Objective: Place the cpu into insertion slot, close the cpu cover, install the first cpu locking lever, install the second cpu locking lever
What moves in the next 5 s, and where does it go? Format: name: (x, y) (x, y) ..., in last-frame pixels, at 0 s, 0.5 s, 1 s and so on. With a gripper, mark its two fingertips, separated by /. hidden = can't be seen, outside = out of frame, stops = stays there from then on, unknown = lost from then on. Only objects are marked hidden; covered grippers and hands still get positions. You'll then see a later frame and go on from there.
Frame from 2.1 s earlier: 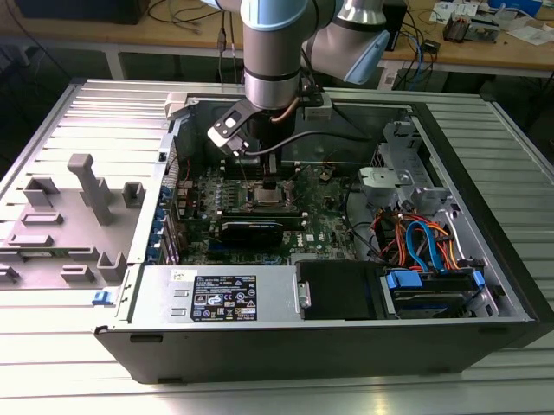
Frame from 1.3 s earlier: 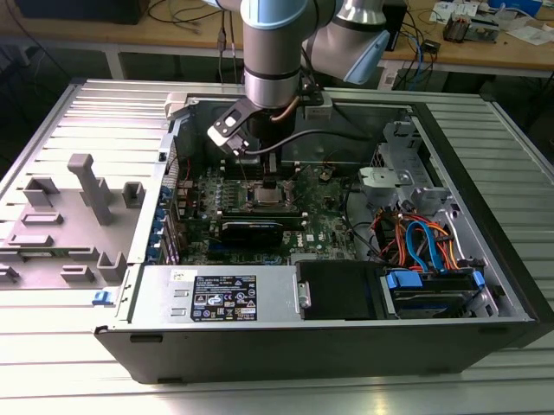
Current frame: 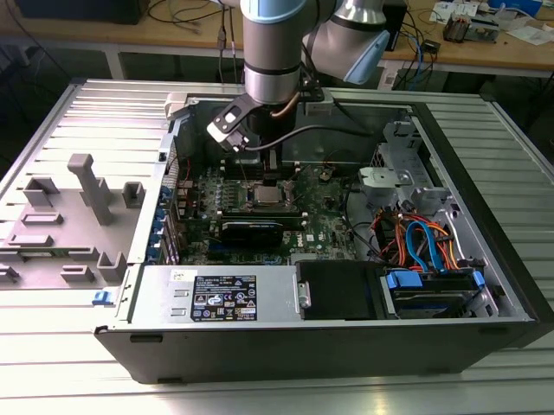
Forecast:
gripper: (269, 185)/(269, 185) (269, 184)/(269, 184) (270, 184)/(270, 183) (270, 183)/(270, 183) (270, 182)/(270, 182) (270, 180)/(270, 180) (270, 178)/(270, 177) (270, 174)/(270, 174) (270, 171)/(270, 171) (271, 169)/(271, 169) (271, 167)/(271, 166)

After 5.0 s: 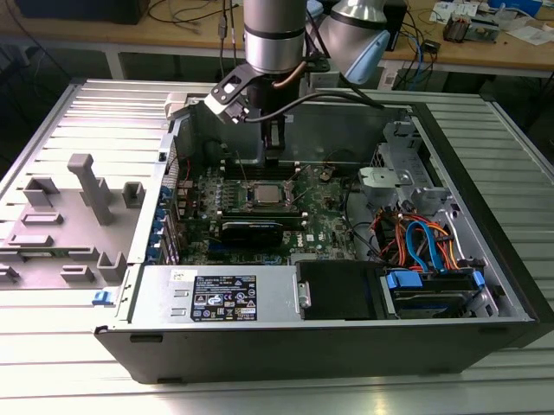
gripper: (271, 167)/(271, 166) (271, 166)/(271, 166) (271, 166)/(271, 166) (273, 166)/(273, 166) (275, 166)/(275, 166) (275, 164)/(275, 164) (279, 164)/(279, 164) (287, 164)/(287, 164) (294, 164)/(294, 164) (301, 164)/(301, 164) (305, 164)/(305, 164)

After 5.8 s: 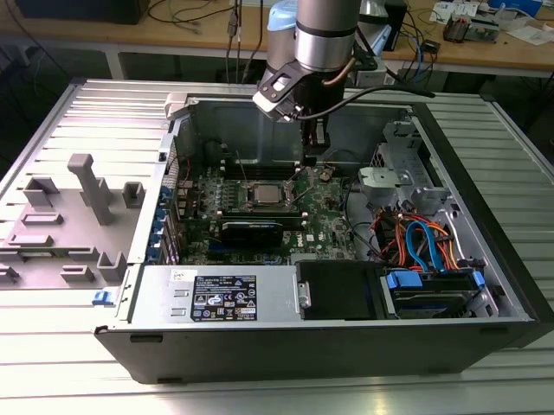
gripper: (308, 165)/(308, 165) (308, 165)/(308, 165) (309, 165)/(309, 165) (309, 166)/(309, 166) (313, 166)/(313, 166) (317, 166)/(317, 166) (319, 167)/(319, 166) (322, 167)/(322, 167) (323, 167)/(323, 167) (323, 170)/(323, 170) (324, 173)/(324, 173)

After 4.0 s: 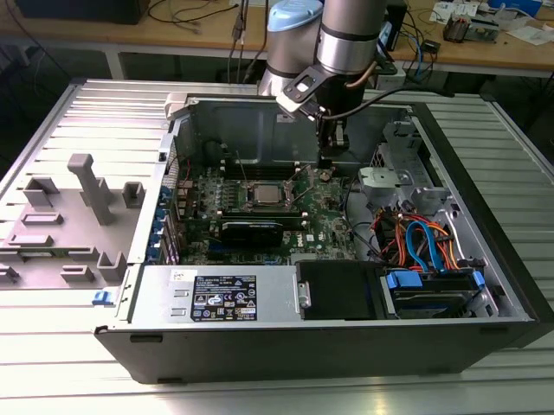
gripper: (323, 167)/(323, 167) (323, 170)/(323, 170) (324, 173)/(324, 173) (323, 176)/(323, 176) (323, 177)/(323, 177) (321, 177)/(321, 177) (321, 177)/(321, 177) (321, 177)/(321, 177) (319, 177)/(319, 177) (317, 177)/(317, 177) (314, 177)/(314, 177)

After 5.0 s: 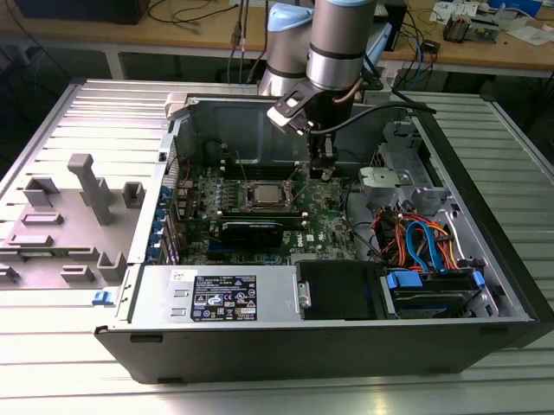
metal cpu socket cover: (298, 183) (295, 182) (293, 181) (293, 181) (293, 181) (292, 180) (290, 180) (289, 180) (284, 183) (274, 190) (267, 194)
gripper: (314, 177)/(314, 177) (308, 177)/(308, 177) (305, 177)/(305, 177) (303, 177)/(303, 177) (303, 177)/(303, 177) (303, 177)/(303, 177) (301, 177)/(301, 177) (299, 177)/(299, 177) (297, 177)/(297, 176) stops

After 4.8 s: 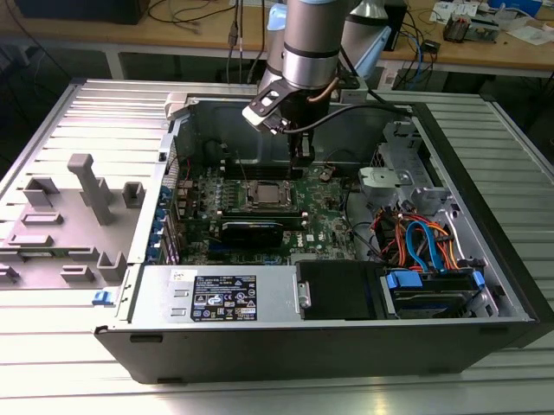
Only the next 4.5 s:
gripper: (295, 177)/(295, 176) (291, 177)/(291, 177) (282, 178)/(282, 178) (273, 179)/(273, 179) (262, 180)/(262, 180) (257, 185)/(257, 185) (256, 188)/(256, 188) stops

